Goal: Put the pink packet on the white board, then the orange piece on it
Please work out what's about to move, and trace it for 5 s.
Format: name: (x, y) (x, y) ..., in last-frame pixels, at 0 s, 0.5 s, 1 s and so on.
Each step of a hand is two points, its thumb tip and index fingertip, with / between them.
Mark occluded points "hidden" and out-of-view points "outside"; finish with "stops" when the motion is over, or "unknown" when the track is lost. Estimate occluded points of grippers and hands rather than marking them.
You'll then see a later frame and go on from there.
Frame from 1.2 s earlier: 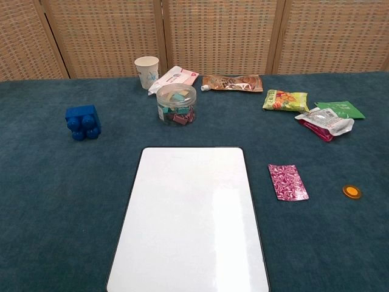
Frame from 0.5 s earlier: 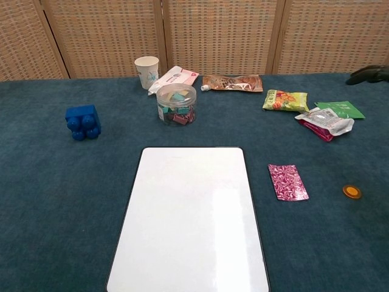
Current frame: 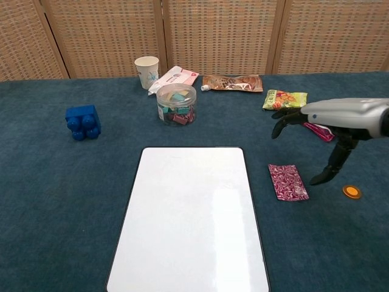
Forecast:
pink patterned packet: (288, 182) (288, 182) (288, 182) (287, 182) (285, 183) (279, 180) (251, 172) (220, 178) (208, 183) stops
silver and black robot hand: (311, 183)/(274, 137) (297, 196)/(268, 153) (298, 201)/(272, 159) (300, 202)/(275, 161) (298, 202)/(275, 162) (293, 197)/(270, 160) (266, 189)/(244, 152) (241, 193)/(217, 147) (264, 190)/(238, 142) (318, 189)/(300, 162) (347, 197)/(333, 176)

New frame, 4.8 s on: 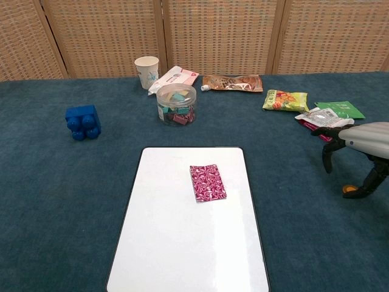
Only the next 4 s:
round orange piece: (352, 192) (352, 192) (352, 192) (351, 192) (346, 190) (308, 175) (244, 158) (208, 176) (208, 179)
silver and black robot hand: (344, 196)/(329, 172) (353, 198)/(339, 181) (354, 200)/(344, 184) (353, 202)/(342, 186) (348, 199)/(339, 184) (309, 184)/(301, 170) (244, 168)/(236, 154) (207, 186)/(202, 172) (209, 187)/(185, 144)

